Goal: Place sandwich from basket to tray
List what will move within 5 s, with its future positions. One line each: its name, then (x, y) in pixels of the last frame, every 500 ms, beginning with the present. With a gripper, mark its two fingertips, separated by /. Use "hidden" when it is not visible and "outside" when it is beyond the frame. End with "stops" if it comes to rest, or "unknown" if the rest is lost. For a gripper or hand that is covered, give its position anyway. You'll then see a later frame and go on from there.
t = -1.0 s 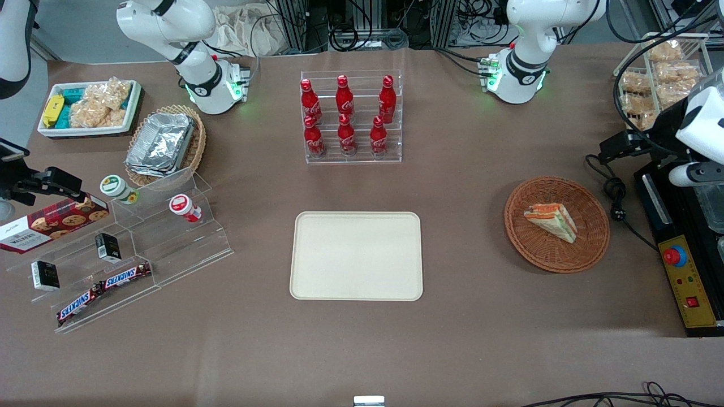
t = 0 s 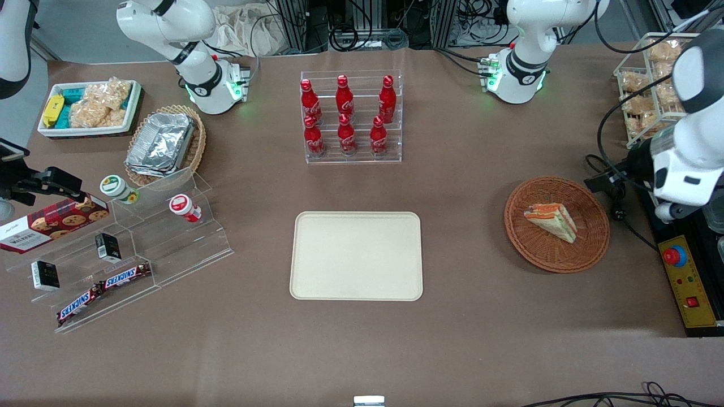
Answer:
triangular sandwich: (552, 220) (552, 220) (552, 220) (552, 220) (549, 219) (545, 217) (486, 210) (428, 234) (407, 251) stops
gripper: (591, 190)/(624, 170) (566, 212)/(591, 192) (551, 223)/(570, 201) (548, 229)/(564, 208) (555, 227)/(562, 218) (562, 215)/(570, 210) (483, 207)/(489, 204) (410, 222)/(416, 222) (403, 243)/(410, 243) (395, 251)/(422, 251) (455, 248)/(491, 239)

